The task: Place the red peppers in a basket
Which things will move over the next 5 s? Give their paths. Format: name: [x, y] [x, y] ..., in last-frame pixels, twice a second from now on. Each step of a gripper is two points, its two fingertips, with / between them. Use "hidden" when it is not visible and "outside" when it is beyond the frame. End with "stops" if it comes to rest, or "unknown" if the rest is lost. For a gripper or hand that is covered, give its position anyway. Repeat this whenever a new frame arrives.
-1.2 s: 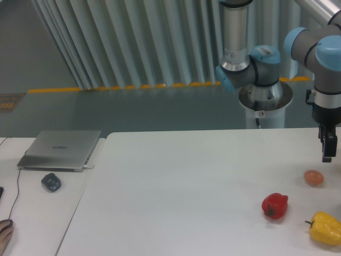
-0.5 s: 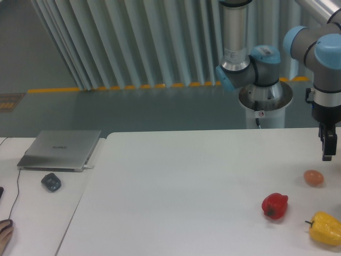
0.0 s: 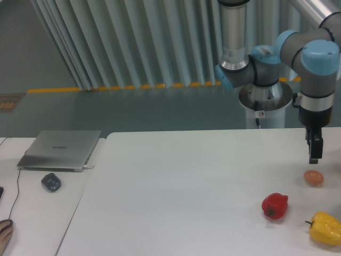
red bell pepper: [275, 206] [275, 206] [275, 206] [275, 206] [275, 206] [275, 206] [275, 206] [276, 204] [281, 181] hidden hidden
gripper: [311, 162]/[309, 140] [291, 172]/[273, 153] [281, 184]/[259, 167] [280, 195]/[255, 182] [284, 204]/[258, 190] [287, 209]/[261, 195] [288, 213]/[262, 200] [280, 211]/[272, 207] [276, 187]/[269, 184] [336, 162]/[327, 157] outside

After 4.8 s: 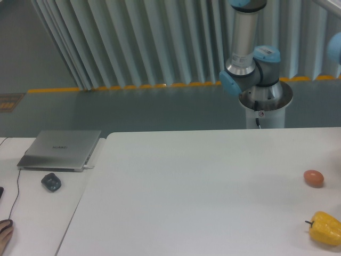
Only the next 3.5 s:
gripper: outside outside outside outside outside outside [336, 165]/[330, 145] [332, 166]/[327, 145]

